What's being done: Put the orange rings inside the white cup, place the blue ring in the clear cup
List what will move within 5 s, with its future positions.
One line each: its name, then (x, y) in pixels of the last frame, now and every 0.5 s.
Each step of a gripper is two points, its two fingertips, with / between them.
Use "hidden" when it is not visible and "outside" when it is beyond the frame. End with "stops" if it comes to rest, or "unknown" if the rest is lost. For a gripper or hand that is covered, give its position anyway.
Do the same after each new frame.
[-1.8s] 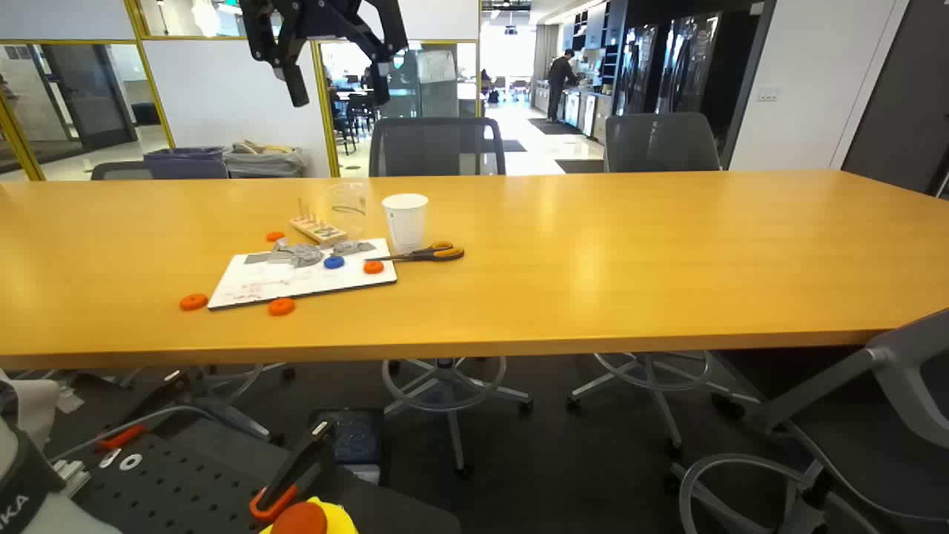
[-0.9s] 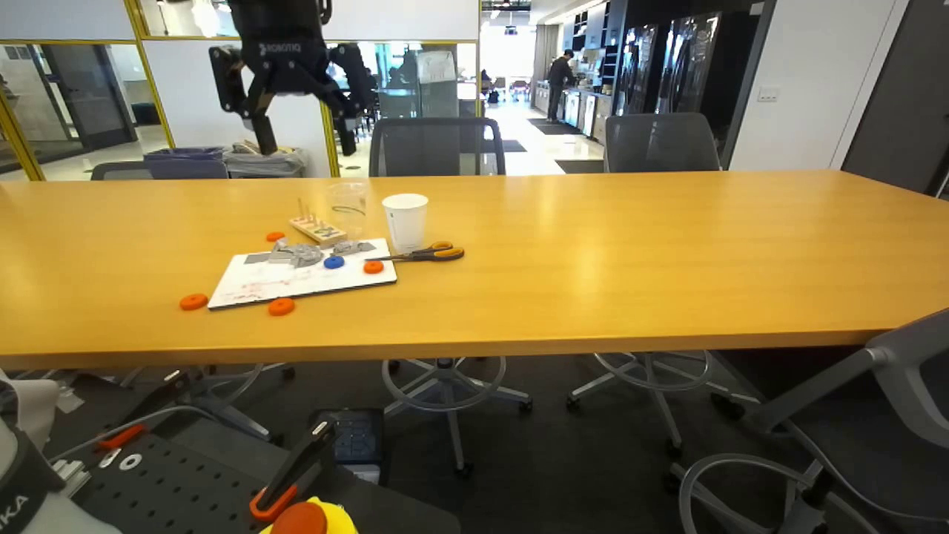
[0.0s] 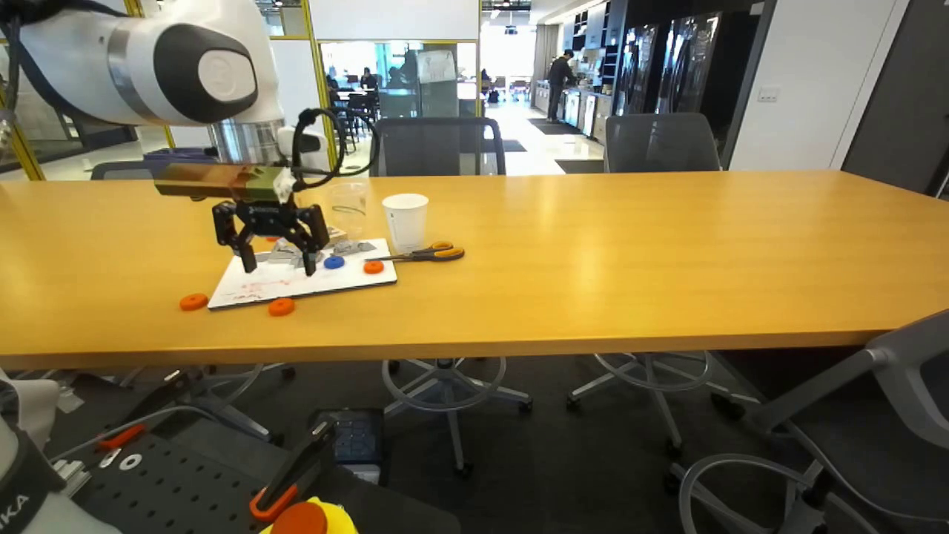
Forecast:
orange ring: (282, 307) (282, 307) (282, 307) (282, 307) (282, 307) (287, 307) (308, 298) (342, 232) (377, 191) (403, 200) hidden
gripper: (310, 271)/(254, 269) (303, 309)/(251, 302) (304, 307)/(254, 301) (308, 305)/(255, 302) (308, 307)/(252, 307) (308, 308)/(274, 308) (321, 299)/(297, 302) (352, 218)/(332, 222) (393, 184)/(375, 187) (415, 201)/(399, 203) (425, 201)/(409, 203)

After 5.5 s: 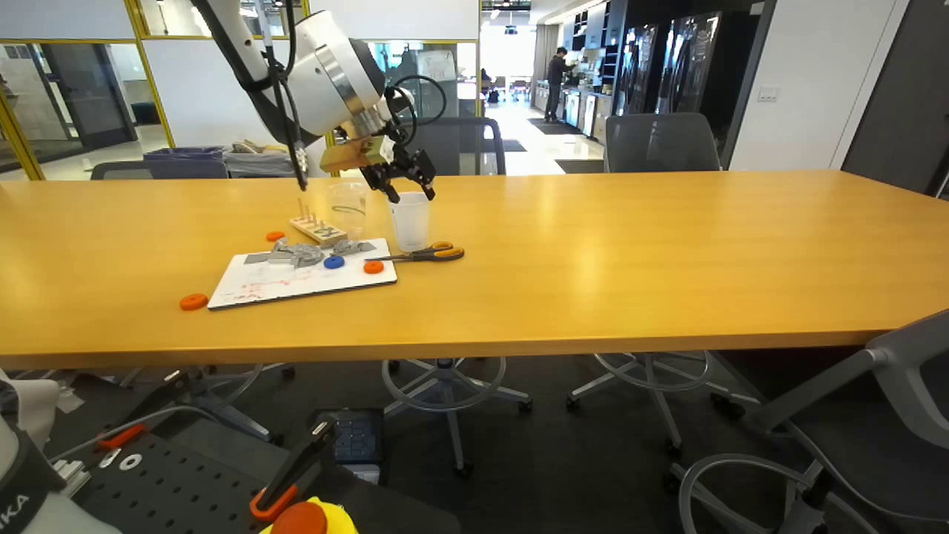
orange ring: (374, 267) (374, 267) (374, 267) (374, 267) (374, 267) (374, 267) (374, 267) (374, 267) (374, 267) (379, 265) (388, 232)
gripper: (430, 198)/(398, 202) (430, 196)/(396, 201) (431, 179)/(398, 186) (408, 190)/(369, 194) (388, 221)/(343, 220) (391, 250)/(346, 248) (391, 269)/(348, 265) (396, 271)/(354, 267) (396, 269)/(363, 266) (390, 268)/(372, 266) (403, 230)/(385, 230)

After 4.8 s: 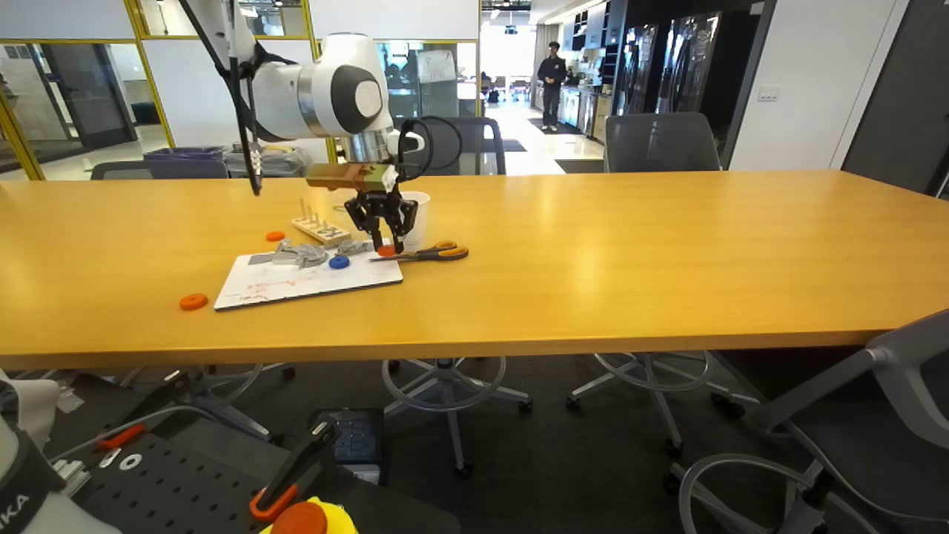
orange ring: (387, 251) (389, 205) (391, 185) hidden hidden hidden hidden hidden hidden hidden hidden
gripper: (399, 252)/(381, 250) (402, 203)/(384, 204) (405, 186)/(387, 187) (412, 192)/(395, 192) (423, 192)/(393, 192) (402, 187)/(365, 182) (357, 226)/(316, 219) (352, 264)/(312, 257) (366, 264)/(327, 261) (372, 261)/(332, 258) (371, 260)/(336, 257)

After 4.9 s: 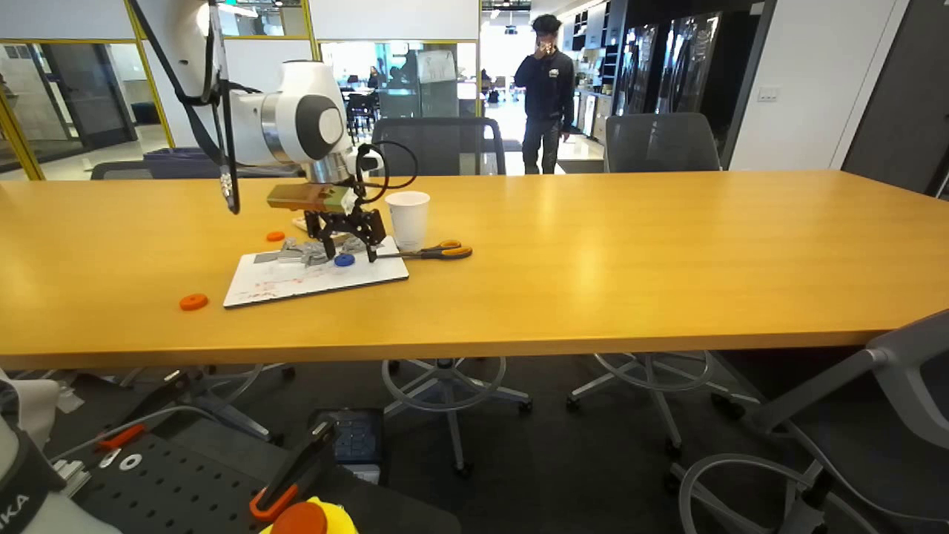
blue ring: (344, 260) (346, 258) (349, 256) (348, 226) (346, 178) (351, 195) (357, 212) (362, 226) stops
gripper: (372, 260)/(333, 257) (363, 258)/(343, 257) (363, 259)/(346, 258) (364, 221)/(348, 220) (359, 177)/(342, 177) (359, 174)/(343, 173) (368, 175)/(352, 174) (377, 177)/(346, 174) (352, 173)/(316, 171) (293, 185)/(253, 185) (275, 215)/(233, 217)

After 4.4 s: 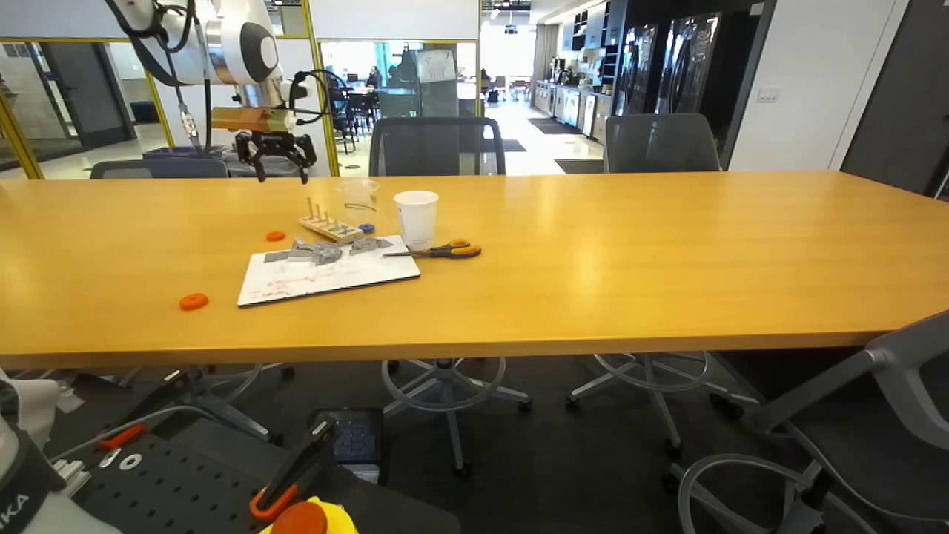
orange ring: (276, 236) (276, 235) (276, 235) (276, 234) (276, 234) (276, 234) (276, 234) (276, 234) (276, 234) (286, 230) (327, 206)
gripper: (304, 182)/(265, 181) (275, 208)/(233, 209) (283, 229)/(242, 232) (291, 226)/(252, 229) (296, 226)/(257, 229) (298, 227)/(259, 229) (298, 233)/(260, 234) (298, 233)/(259, 235) (292, 235)/(266, 236) (291, 233)/(274, 234) (318, 194)/(300, 195)

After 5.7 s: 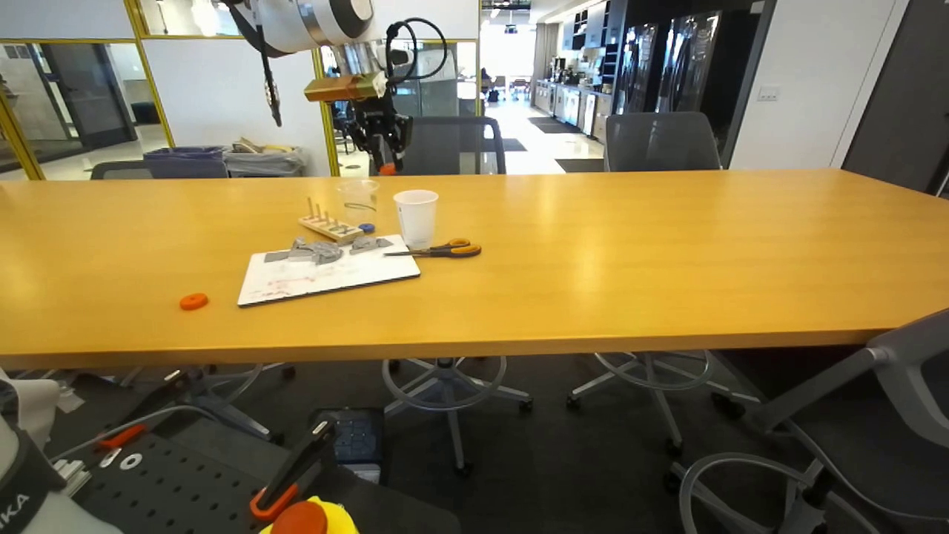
orange ring: (387, 171) (400, 187) hidden hidden hidden hidden hidden hidden hidden hidden hidden
gripper: (400, 171)/(383, 171) (411, 189)/(396, 189) (422, 191)/(404, 191) (421, 182)/(387, 182) (356, 184)/(313, 185) (276, 232)/(224, 234) (240, 267)/(185, 269) (228, 281)/(173, 283) (220, 294)/(164, 297) (218, 302)/(161, 304) (217, 304)/(161, 305)

